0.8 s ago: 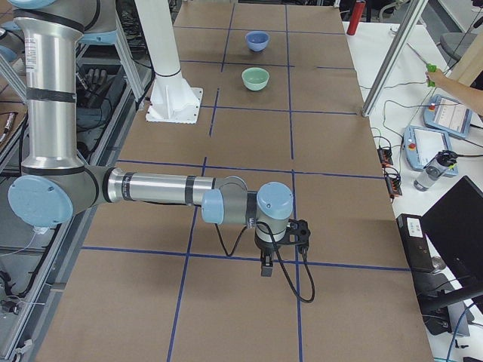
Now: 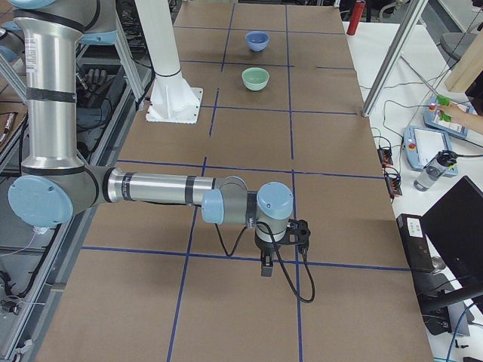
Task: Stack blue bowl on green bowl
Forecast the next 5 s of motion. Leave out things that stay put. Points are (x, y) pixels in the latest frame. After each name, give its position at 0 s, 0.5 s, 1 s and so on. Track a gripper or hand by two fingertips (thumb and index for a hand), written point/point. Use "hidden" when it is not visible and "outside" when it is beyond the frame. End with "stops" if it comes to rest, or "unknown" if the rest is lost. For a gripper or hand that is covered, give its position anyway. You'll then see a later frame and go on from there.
blue bowl: (257, 41) (257, 41) (257, 41) (257, 41) (258, 40) (260, 38) (265, 35) (265, 42) (260, 57) (255, 73) (255, 74)
reacher stick with green handle: (428, 87) (436, 99) (443, 110) (443, 112) (441, 115) (437, 120) (436, 125) stops
left gripper: outside outside (263, 24)/(263, 21) (260, 31)/(260, 28) (259, 35)/(259, 32) (260, 32)/(260, 29) (263, 28)/(263, 26) (262, 34)/(262, 32) (257, 49)/(255, 48) (251, 65)/(249, 63) (255, 58)/(254, 56)
human hand: (442, 106)/(437, 109) (454, 121)/(450, 124) (466, 134)/(462, 138) (464, 137)/(461, 141) (464, 142)/(462, 145) (468, 150)/(466, 154) (470, 150)/(469, 156) (471, 140)/(471, 146) (470, 125)/(473, 130) (470, 110)/(475, 113) outside

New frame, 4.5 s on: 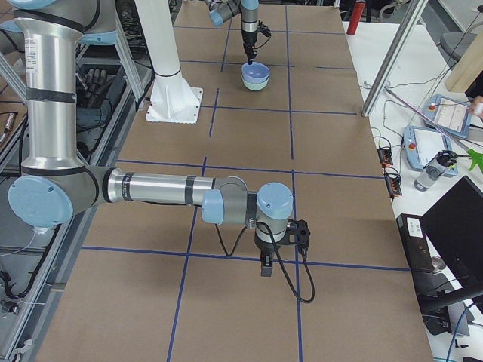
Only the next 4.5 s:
left gripper: (251, 65)/(249, 63) (255, 58)/(254, 56) (260, 51)/(259, 49) (264, 44)/(264, 41) outside outside outside outside outside outside

